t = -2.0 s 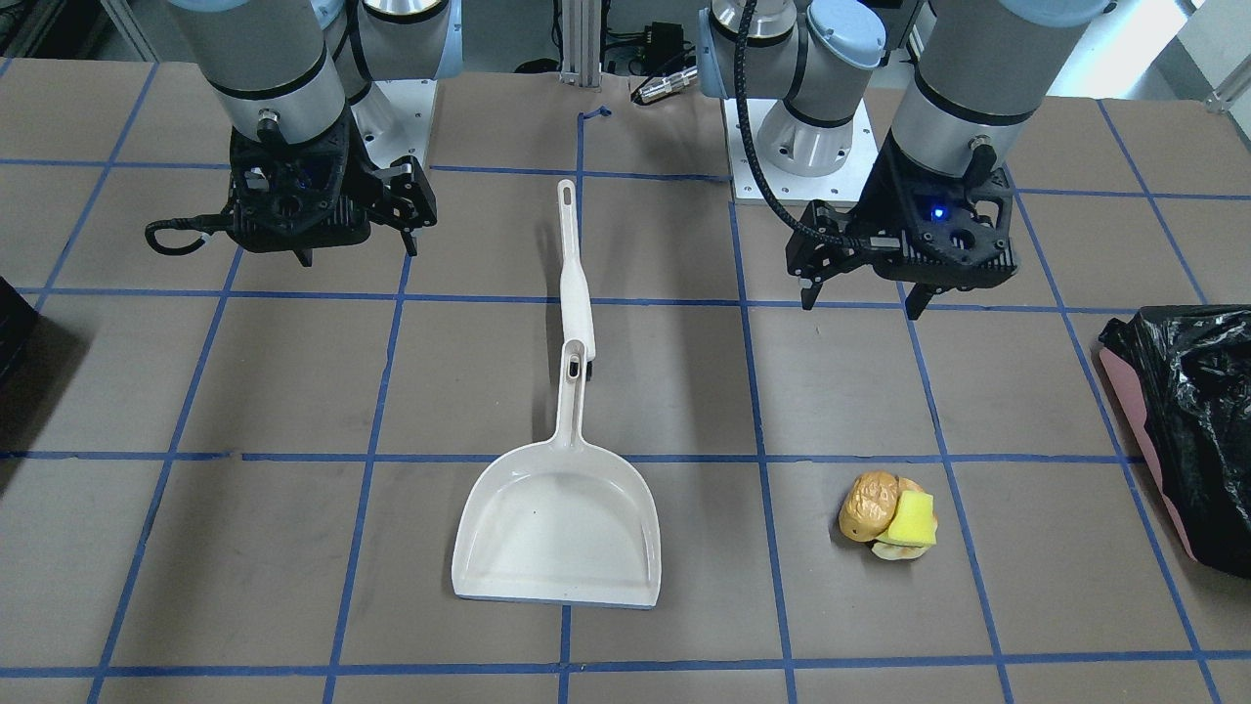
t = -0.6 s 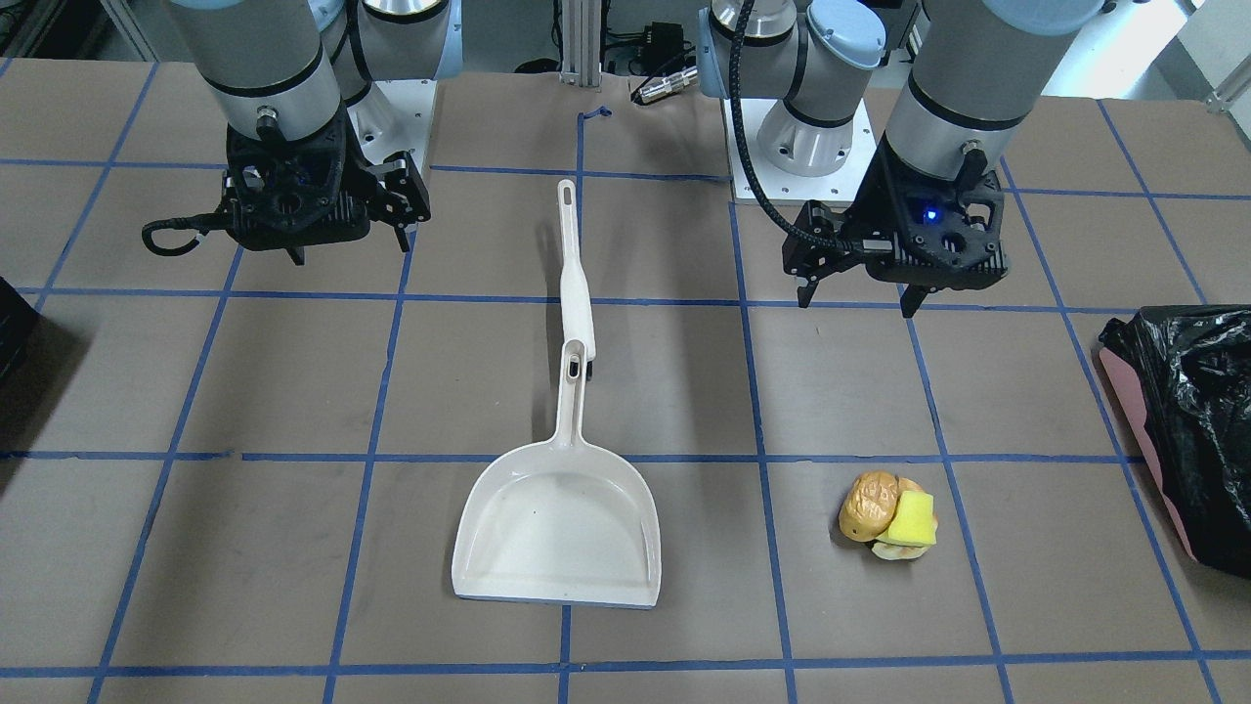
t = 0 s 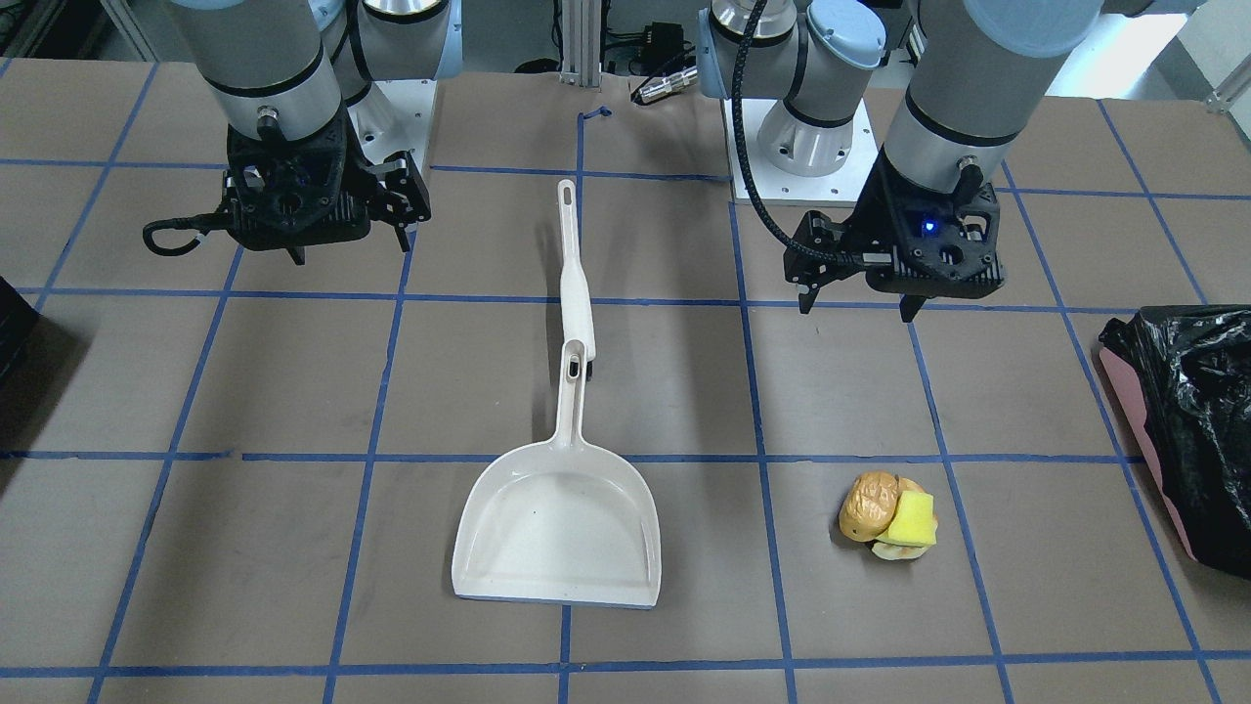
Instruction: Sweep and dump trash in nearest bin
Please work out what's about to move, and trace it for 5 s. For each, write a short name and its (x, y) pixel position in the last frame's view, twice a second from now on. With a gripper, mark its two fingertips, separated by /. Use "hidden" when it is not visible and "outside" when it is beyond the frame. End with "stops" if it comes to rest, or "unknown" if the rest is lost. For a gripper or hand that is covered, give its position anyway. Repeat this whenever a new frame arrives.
white dustpan: (559, 505) (559, 505) (559, 505) (559, 505) (559, 505) (559, 505) (550, 505) (537, 506) (524, 506) (562, 535) (609, 569)
robot's left gripper: (897, 317)/(805, 310) (902, 340)/(810, 332) (897, 417)/(801, 407) (794, 482)/(700, 466) (670, 493)/(583, 477) (610, 466)/(534, 445) (601, 414)/(532, 393) (601, 394)/(535, 374) (591, 389)/(545, 375) (577, 391)/(551, 383) (632, 444)/(603, 434)
robot's right gripper: (402, 247)/(304, 257) (402, 251)/(305, 260) (409, 217)/(315, 227) (446, 157)/(363, 166) (514, 167)/(443, 176) (565, 213)/(501, 222) (593, 231)/(537, 241) (594, 232)/(545, 241) (584, 231)/(556, 235) stops

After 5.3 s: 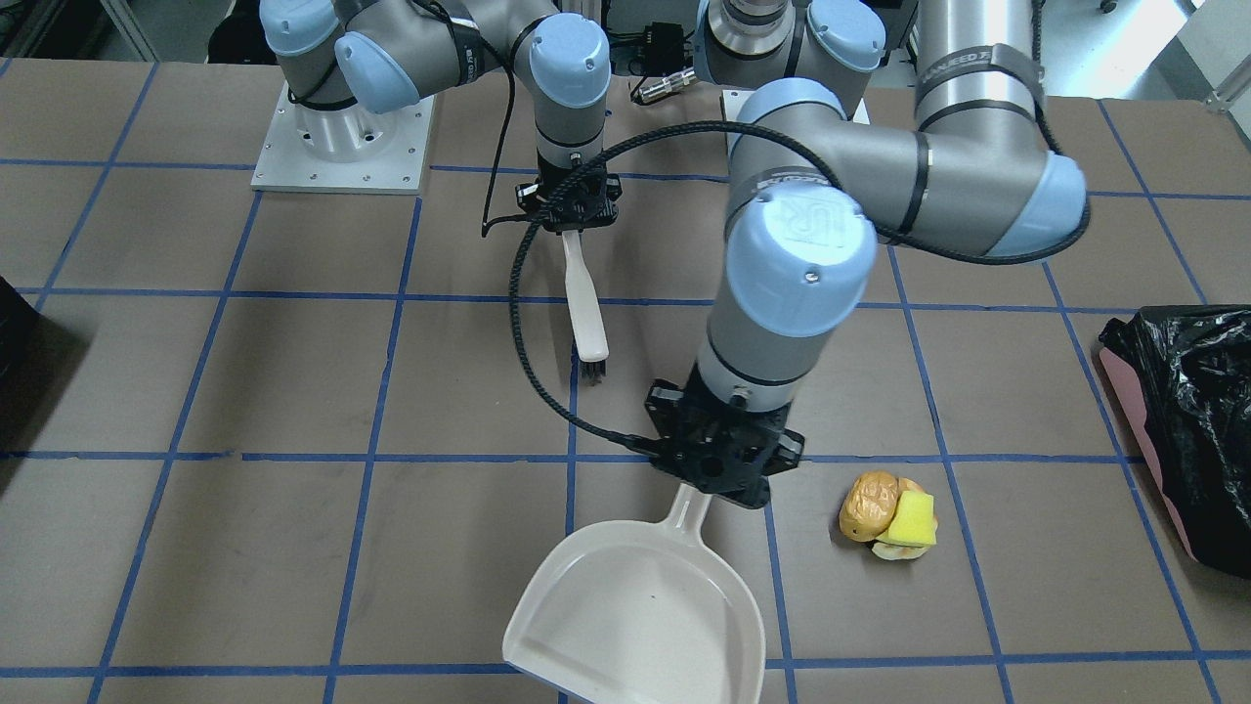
white dustpan: (641, 593) (829, 573) (1017, 553) (1084, 520) (1082, 504) (1062, 500) (1042, 497) (1028, 498) (1021, 504) stops
white hand brush: (582, 291) (584, 302) (586, 312) (613, 364) (653, 410) (696, 444) (740, 477) (781, 492) (819, 490) (857, 487) (894, 482)
brown potato-like lump: (872, 505) (872, 505) (872, 505) (872, 505) (872, 505) (872, 505) (872, 505) (875, 503) (880, 499) (894, 496) (931, 494)
yellow sponge: (909, 518) (909, 518) (909, 518) (909, 518) (909, 518) (909, 518) (909, 518) (911, 520) (914, 524) (925, 529) (957, 537)
pale food scrap: (899, 546) (899, 546) (899, 546) (899, 546) (899, 546) (899, 546) (899, 546) (899, 547) (898, 548) (906, 552) (937, 557)
robot's left gripper: (714, 469)/(683, 457) (917, 490)/(885, 474) (1145, 454)/(1114, 432) (1242, 431)/(1216, 407) (1211, 453)/(1194, 427) (1181, 466)/(1170, 439) (1170, 481)/(1160, 456) (1156, 494)/(1146, 468) (1144, 502)/(1134, 476) stops
robot's right gripper: (577, 232)/(560, 234) (584, 220)/(565, 222) (584, 233)/(564, 234) (608, 272)/(587, 273) (644, 329)/(623, 330) (693, 367)/(672, 367) (745, 394)/(725, 393) (796, 394)/(776, 393) (829, 395)/(809, 394) (859, 400)/(839, 399) (893, 394)/(872, 395)

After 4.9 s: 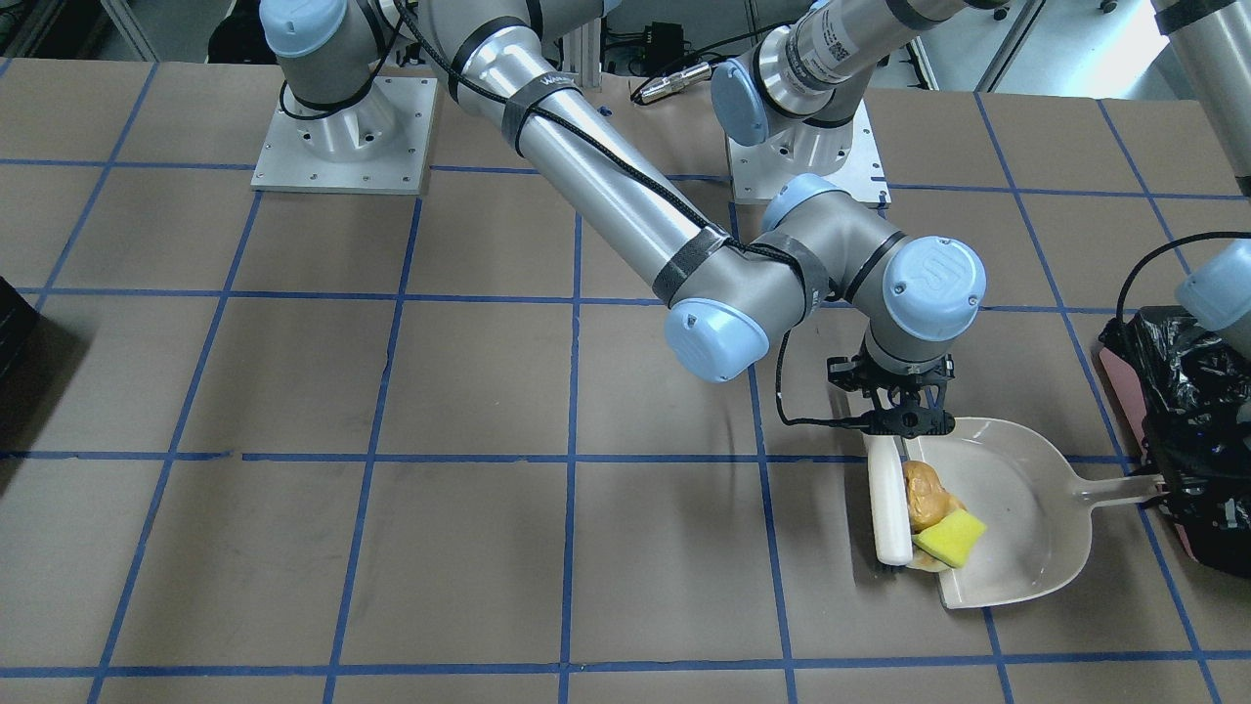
white dustpan: (1016, 508) (1016, 508) (1016, 508) (1016, 508) (1020, 510) (1029, 516) (1038, 521) (1138, 472) (1243, 418) hidden hidden
white hand brush: (887, 483) (926, 476) (948, 468) (968, 461) (940, 455) (821, 451) (702, 448) (639, 401) (593, 350) (585, 334) (578, 321)
brown potato-like lump: (925, 495) (966, 493) (986, 493) (1002, 494) (1015, 495) (1023, 496) (1031, 497) (1130, 449) (1235, 399) hidden hidden
yellow sponge: (950, 536) (995, 541) (1014, 543) (1028, 545) (1044, 546) (1061, 547) (1078, 547) hidden hidden hidden hidden
pale food scrap: (930, 557) (969, 557) (981, 555) (989, 553) (1001, 553) (1017, 556) (1033, 559) hidden hidden hidden hidden
robot's left gripper: (1143, 504)/(1133, 478) (1145, 505)/(1135, 479) (1145, 505)/(1135, 479) (1145, 505)/(1134, 479) (1145, 505)/(1135, 479) (1129, 507)/(1117, 481) (1150, 492)/(1134, 466) outside outside outside outside
robot's right gripper: (886, 396)/(865, 396) (923, 386)/(902, 388) (940, 389)/(919, 391) (977, 371)/(955, 374) (945, 355)/(923, 358) (843, 369)/(821, 368) (713, 357)/(692, 356) (636, 311)/(616, 310) (602, 272)/(583, 271) (591, 259)/(573, 258) (583, 260)/(564, 260)

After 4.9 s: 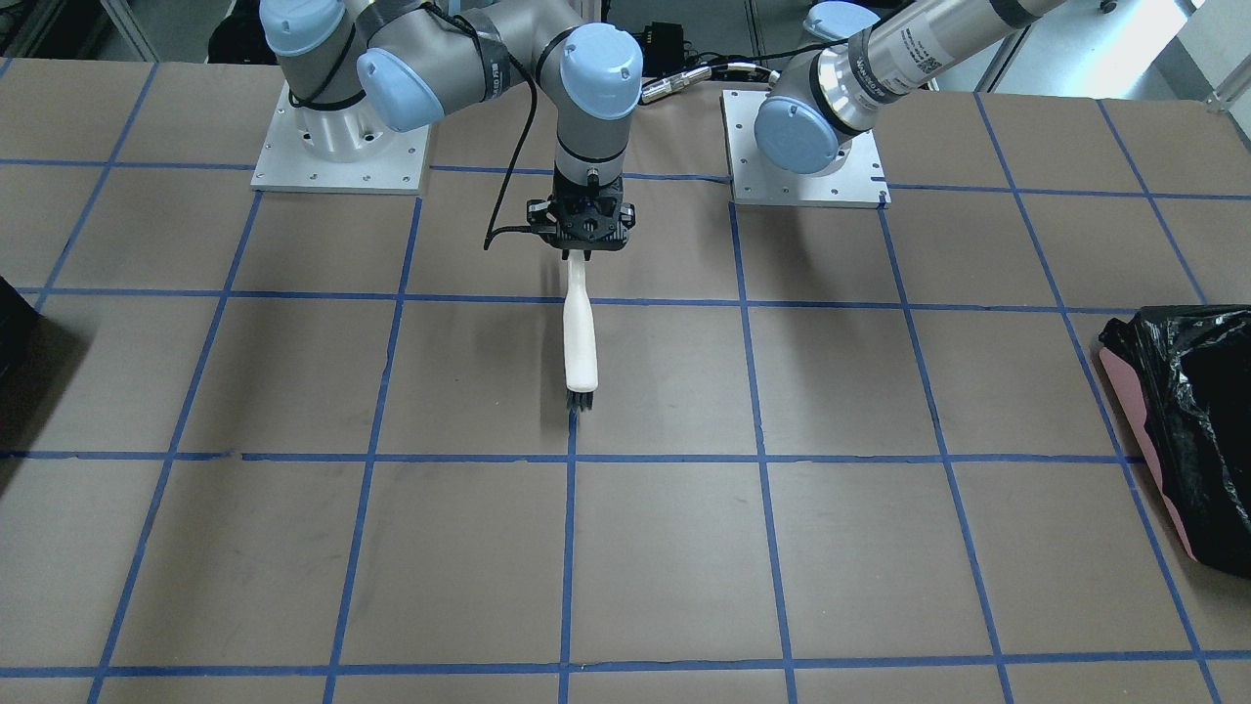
white dustpan: hidden hidden hidden hidden (1216, 497) (1176, 530) (1080, 580) (959, 606) (841, 596) (723, 586) (634, 576)
robot's left gripper: outside outside outside outside outside outside (1182, 467)/(1144, 448) (1031, 482)/(996, 467) (918, 481)/(885, 469) (774, 454)/(743, 447) (669, 438)/(640, 432)
robot's right gripper: (584, 260)/(566, 259) (580, 262)/(562, 261) (573, 263)/(556, 262) (577, 267)/(560, 266) (584, 266)/(554, 266) (588, 259)/(548, 259) (606, 238)/(540, 241) (587, 246)/(512, 254) (484, 261)/(392, 270) (392, 272)/(289, 278) (381, 267)/(275, 276)

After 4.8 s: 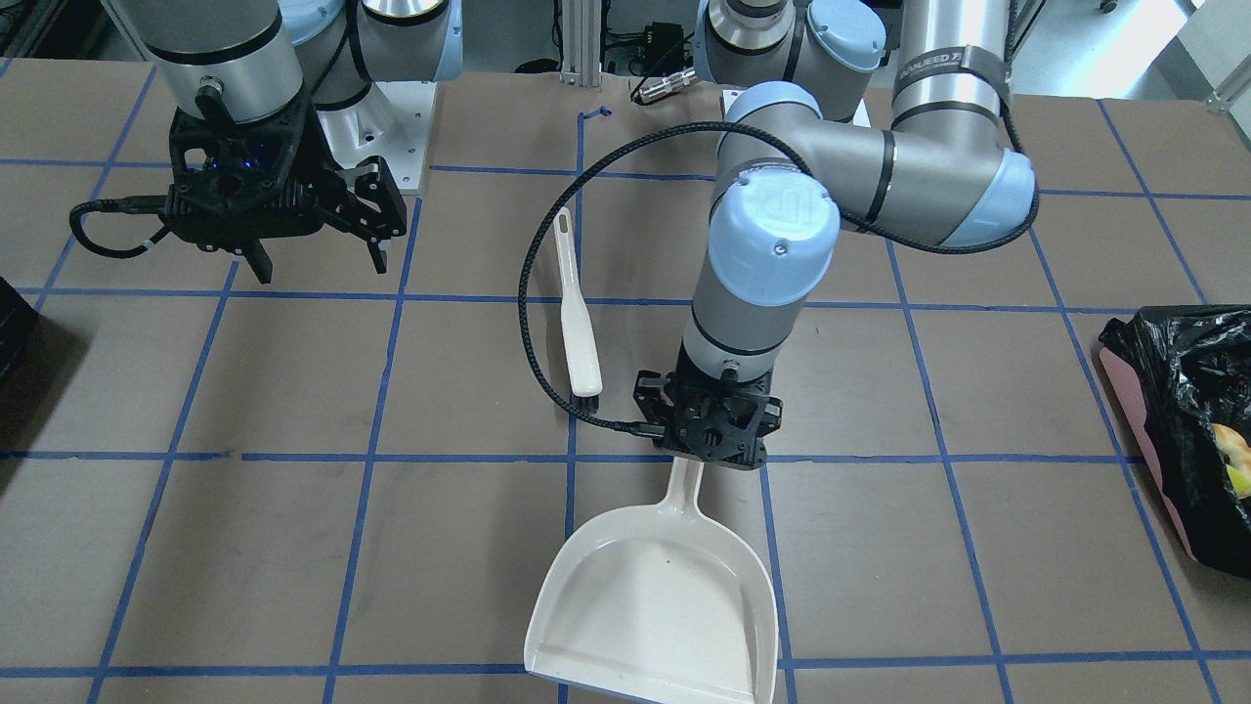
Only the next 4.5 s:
white dustpan: (657, 581) (606, 570) (556, 558) (541, 550) (538, 542) stops
robot's left gripper: (706, 446)/(676, 440) (630, 430)/(603, 424) (597, 431)/(571, 426) (587, 426)/(560, 422) (573, 416)/(545, 412) (597, 418)/(529, 407) (677, 447)/(599, 435) (847, 444)/(760, 436) (959, 365)/(865, 361) (953, 311)/(860, 306)

